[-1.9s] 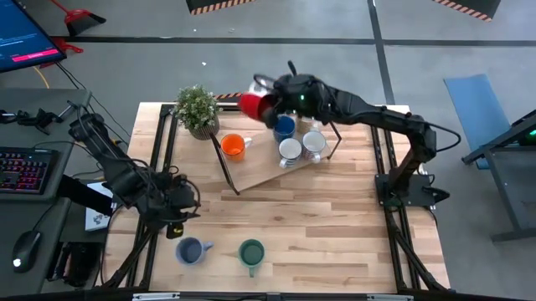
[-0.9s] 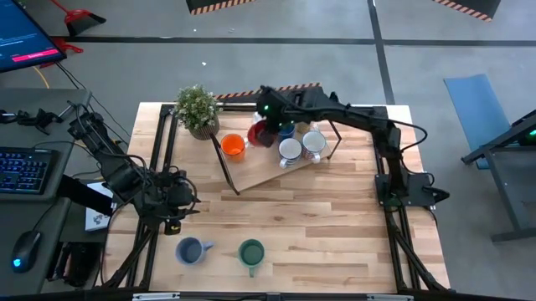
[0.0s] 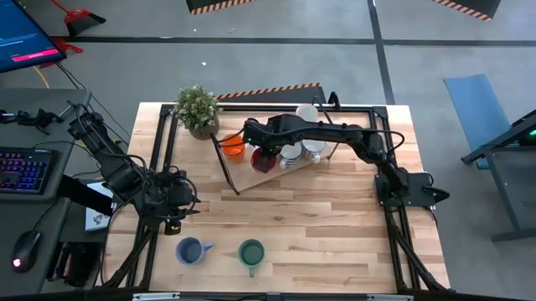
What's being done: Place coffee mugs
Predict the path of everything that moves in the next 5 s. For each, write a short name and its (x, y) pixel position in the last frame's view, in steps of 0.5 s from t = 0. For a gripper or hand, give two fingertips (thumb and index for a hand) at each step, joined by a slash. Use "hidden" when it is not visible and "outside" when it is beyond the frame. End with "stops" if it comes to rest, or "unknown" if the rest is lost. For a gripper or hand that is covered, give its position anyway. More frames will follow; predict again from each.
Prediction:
red mug: (263, 160) (263, 153) (264, 148) (264, 148) (264, 149) (263, 148) (262, 147) (262, 148) (262, 148) (261, 145) (261, 144)
robot's right gripper: (267, 151)/(267, 151) (267, 146)/(267, 146) (268, 141)/(268, 141) (266, 140)/(266, 140) (267, 142)/(267, 142) (267, 144)/(267, 143) (266, 142)/(269, 138) (267, 146)/(270, 142) (264, 164)/(266, 160) (267, 166)/(269, 162) (265, 159)/(268, 155)

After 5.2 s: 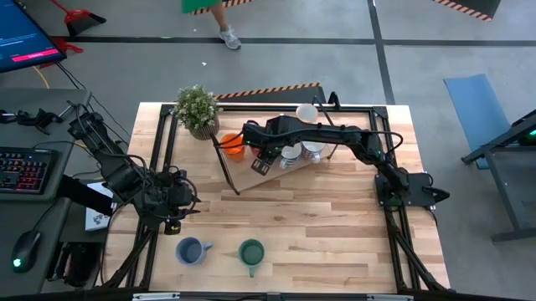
passerby's left hand: outside outside outside (396, 36)/(390, 44) (458, 83)/(451, 91) (505, 163)/(496, 172) outside outside outside outside outside
robot's left gripper: (201, 203)/(200, 211) (201, 203)/(200, 211) (201, 203)/(200, 211) (200, 204)/(201, 211) (214, 224)/(215, 231) (235, 231)/(236, 239) (221, 223)/(221, 231) (191, 233)/(192, 241) (193, 237)/(193, 245) (197, 235)/(196, 243) (195, 232)/(194, 240)
robot's right gripper: (266, 157)/(268, 153) (266, 155)/(268, 151) (265, 181)/(267, 177) (286, 220)/(286, 215) (305, 237)/(304, 231) (328, 226)/(329, 221) (320, 235)/(321, 231) (318, 230)/(319, 225) stops

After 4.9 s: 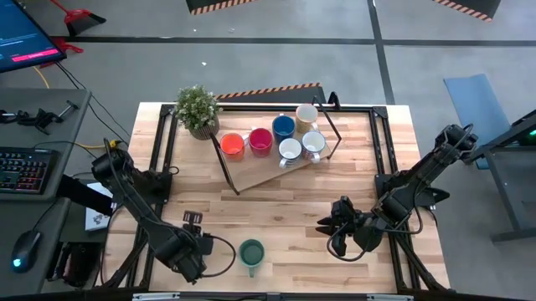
light blue-grey mug: hidden hidden hidden (231, 227) (249, 204) (257, 176) (246, 174) (242, 174) stops
robot's left gripper: (196, 235)/(194, 243) (200, 235)/(199, 243) (203, 237)/(203, 237) (214, 226)/(214, 226) (248, 188)/(248, 188) (257, 162)/(257, 162) (245, 163)/(245, 163) (239, 166)/(239, 166) (238, 162)/(238, 165) (236, 158)/(237, 162) (229, 172)/(229, 176)
robot's right gripper: (316, 229)/(317, 224) (316, 229)/(317, 224) (316, 229)/(317, 224) (316, 228)/(317, 224) (315, 226)/(316, 221) (315, 226)/(316, 222) (315, 228)/(317, 223) (315, 228)/(317, 224) (315, 229)/(317, 225) (314, 235)/(316, 231) (296, 239)/(296, 234)

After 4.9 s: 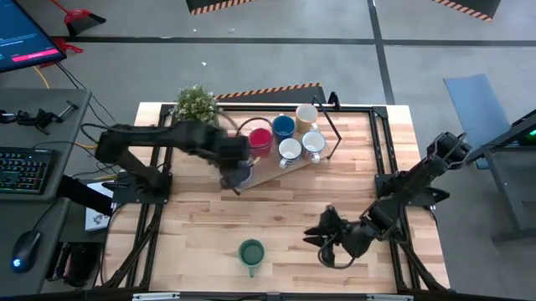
green mug: (251, 255) (251, 255) (251, 255) (251, 255) (252, 253) (257, 244) (262, 224) (266, 189) (265, 174) (264, 170) (264, 168)
robot's left gripper: (234, 161)/(235, 164) (189, 218)/(189, 222) (188, 235)/(188, 238) (189, 234)/(190, 238) stops
robot's right gripper: (304, 239)/(305, 234) (269, 226)/(270, 220) (254, 241)/(254, 235) (253, 244)/(253, 239) (252, 243)/(253, 238) (258, 240)/(258, 238) (259, 206)/(259, 206) (266, 179)/(266, 179) (267, 163)/(267, 163) (265, 160)/(265, 160) (264, 158)/(265, 155)

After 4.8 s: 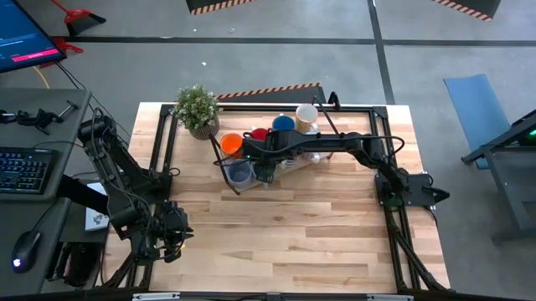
robot's left gripper: (192, 232)/(193, 235) (193, 232)/(193, 235) (193, 232)/(193, 236) (193, 232)/(193, 236) (193, 232)/(193, 236) (193, 232)/(193, 236) (193, 232)/(193, 236) (193, 233)/(193, 237) (193, 234)/(193, 237) (192, 234)/(192, 237) (203, 193)/(201, 200)
robot's right gripper: (265, 158)/(265, 156) (264, 157)/(265, 152) (265, 165)/(266, 160) (287, 193)/(288, 187) (307, 204)/(307, 199) (333, 198)/(331, 193) (338, 188)/(337, 183) (336, 176)/(335, 172) stops

